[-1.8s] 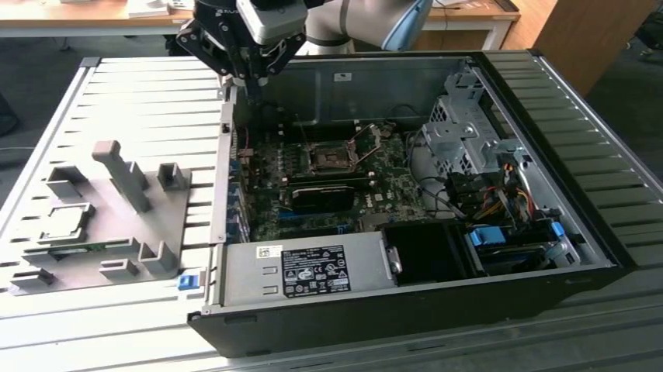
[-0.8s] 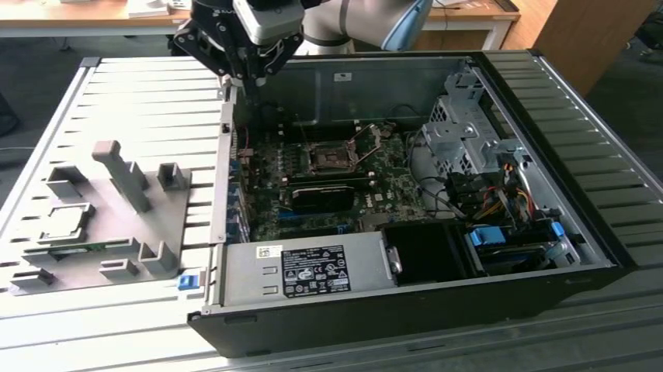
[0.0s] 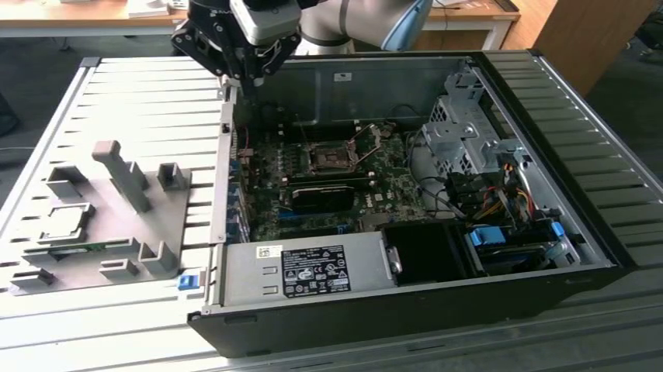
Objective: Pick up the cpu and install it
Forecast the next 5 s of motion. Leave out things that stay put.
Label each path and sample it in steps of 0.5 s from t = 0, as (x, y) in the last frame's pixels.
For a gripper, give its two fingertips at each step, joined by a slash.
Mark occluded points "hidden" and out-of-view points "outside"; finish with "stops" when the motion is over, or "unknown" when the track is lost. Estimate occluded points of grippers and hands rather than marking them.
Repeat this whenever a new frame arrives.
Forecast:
gripper: (253, 113)/(252, 113) (251, 113)/(251, 113) (250, 113)/(249, 113) (249, 113)/(248, 113) (247, 114)/(247, 114) (245, 114)/(245, 114) (244, 114)/(243, 114) (242, 114)/(242, 114) stops

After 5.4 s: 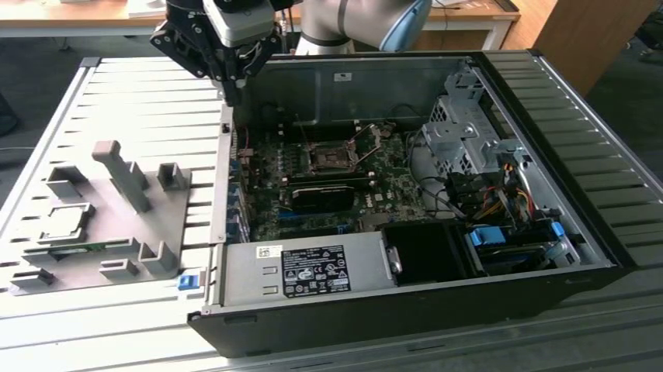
gripper: (236, 115)/(236, 115) (235, 115)/(234, 115) (233, 115)/(233, 115) (232, 115)/(231, 116) (230, 116)/(230, 116) (228, 116)/(228, 116) (227, 116)/(226, 116) (225, 116)/(225, 116) (224, 116)/(223, 116) (221, 117)/(221, 117) (218, 117)/(217, 117)

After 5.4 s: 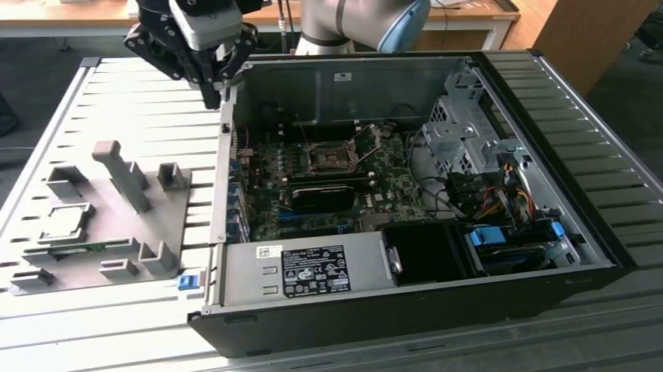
gripper: (216, 118)/(215, 118) (213, 118)/(212, 118) (210, 119)/(210, 119) (208, 119)/(208, 119) (206, 119)/(206, 119) (205, 120)/(204, 120) (203, 120)/(202, 120) (201, 121)/(200, 121) (199, 121)/(198, 121) stops

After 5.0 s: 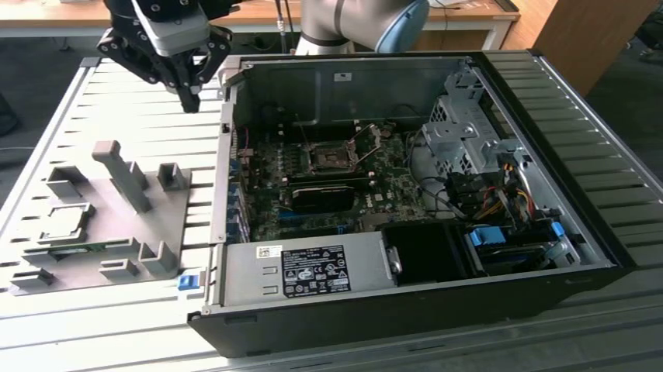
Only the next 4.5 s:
gripper: (195, 122)/(195, 122) (193, 122)/(193, 122) (192, 123)/(191, 123) (188, 123)/(188, 123) (185, 124)/(184, 124) (183, 124)/(182, 124) (179, 125)/(178, 125) (170, 126)/(170, 126) (165, 127)/(164, 127) (161, 128)/(160, 128)

